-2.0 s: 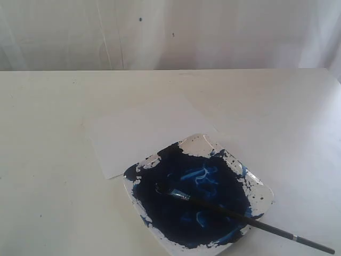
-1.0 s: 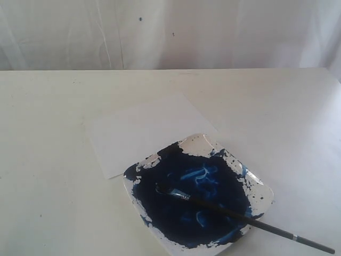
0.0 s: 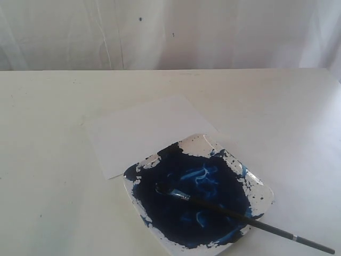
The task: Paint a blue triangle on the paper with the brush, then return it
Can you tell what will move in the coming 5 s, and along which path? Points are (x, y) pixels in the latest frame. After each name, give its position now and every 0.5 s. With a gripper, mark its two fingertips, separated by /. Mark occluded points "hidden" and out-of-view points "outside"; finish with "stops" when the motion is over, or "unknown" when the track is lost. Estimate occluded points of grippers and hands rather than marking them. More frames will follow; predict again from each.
black paintbrush: (245, 220) (245, 220) (245, 220) (245, 216) (242, 198) (241, 180) (237, 168) (234, 164) stops
robot's left gripper: outside outside (45, 132)/(47, 133) (47, 131)/(49, 132) (47, 131)/(50, 132) (48, 130)/(50, 131) (49, 128)/(51, 129) stops
robot's right gripper: outside outside (272, 192)/(272, 192) (280, 253)/(280, 253) (290, 218)/(290, 218) (291, 184)/(291, 184) (278, 157)/(278, 157) (265, 156)/(273, 165) (259, 149)/(270, 166) (251, 151)/(260, 167) (236, 148)/(245, 163)

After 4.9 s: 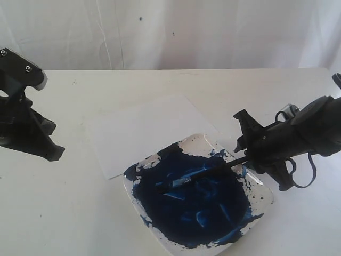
black paintbrush: (233, 163) (232, 161) (229, 162) (241, 132) (232, 104) (203, 86) (178, 86) (173, 92) (173, 77) (171, 94) (177, 40)
robot's left gripper: (49, 127)/(51, 128) (49, 127)/(51, 128) (49, 127)/(51, 128) (49, 127)/(51, 128) (49, 127)/(51, 128) (49, 127)/(51, 128) (49, 127)/(51, 128) (50, 125)/(52, 126) (61, 139)/(63, 140) (99, 130)/(100, 131) (111, 143)/(112, 143)
robot's right gripper: (237, 150)/(246, 164) (238, 149)/(245, 160) (240, 152)/(243, 158) (248, 109)/(252, 113) (229, 83)/(235, 84) (181, 58)/(187, 57) (168, 74)/(174, 73) (163, 77)/(168, 75) (167, 72)/(173, 70) (163, 82)/(169, 79) (172, 23)/(178, 22)

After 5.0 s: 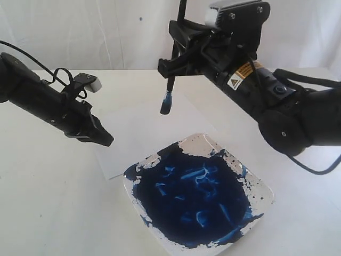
black paintbrush: (177, 40) (172, 26) (152, 43) (144, 54) (134, 59) (134, 64) (135, 66) (137, 68) (161, 60) (166, 55) (145, 46)
robot's left gripper: (111, 143)/(112, 143) (112, 150)/(113, 151) (114, 151)/(115, 152) (115, 157)/(116, 158) stops
robot's right gripper: (172, 23)/(178, 22) (167, 3)/(172, 2) (146, 31)/(150, 28) (136, 48)/(140, 46) (127, 51)/(131, 49) (128, 54)/(132, 52) (129, 56)/(133, 53) (131, 58)/(135, 55) (155, 51)/(159, 49) (166, 47)/(170, 45) (134, 34)/(139, 32)

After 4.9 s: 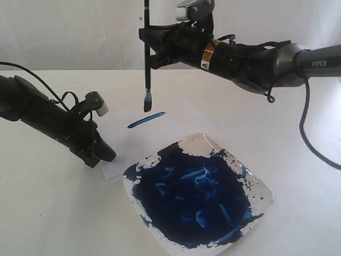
black paintbrush: (147, 45) (136, 51) (139, 55) (140, 61) (142, 65) (147, 66) (165, 67) (179, 65) (181, 56) (175, 43) (162, 42)
robot's right gripper: (140, 31)/(144, 29) (132, 33)/(137, 33) (136, 45)/(141, 45) (138, 49)/(144, 49) (138, 51)/(144, 51) (145, 54)/(150, 54) (162, 54)/(167, 55) (181, 53)/(187, 53) (184, 41)/(190, 42) (173, 26)/(179, 26) (156, 28)/(161, 27)

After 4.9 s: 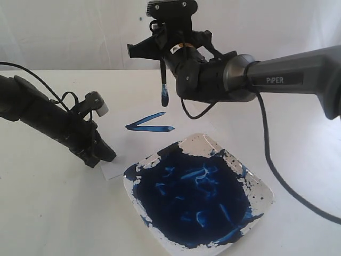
black paintbrush: (162, 41) (162, 45) (162, 50) (163, 53) (165, 56) (166, 59) (167, 62) (169, 48) (191, 24) (232, 30) (259, 51)
robot's left gripper: (114, 158)/(115, 159) (114, 158)/(115, 159) (114, 158)/(115, 159) (114, 158)/(115, 159) (114, 158)/(115, 159) (114, 158)/(115, 159) (114, 158)/(115, 159) (114, 158)/(115, 159) (110, 140)/(110, 141) (67, 92)/(68, 93) (35, 95)/(37, 96)
robot's right gripper: (155, 28)/(161, 27) (159, 24)/(164, 24) (158, 37)/(163, 37) (158, 39)/(163, 39) (159, 46)/(164, 45) (160, 48)/(165, 47) (161, 48)/(166, 47) (161, 38)/(167, 38) outside (238, 5)/(245, 5) (262, 26)/(270, 26)

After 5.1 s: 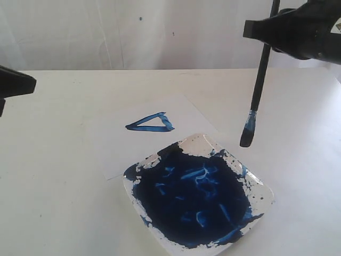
black paintbrush: (265, 55) (232, 12) (235, 54) (220, 112) (225, 126) (230, 139) (232, 150) (228, 155) (225, 161) stops
robot's left gripper: (31, 84)/(32, 85) (32, 77)/(34, 77) stops
robot's right gripper: (263, 26)/(270, 27) outside (244, 30)/(247, 35) (227, 84)/(229, 88) (233, 103)/(235, 108) (244, 117)/(247, 122) (242, 121)/(245, 126) (238, 127)/(241, 132) (235, 139)/(238, 143) (228, 137)/(242, 152) (250, 138)/(264, 147)

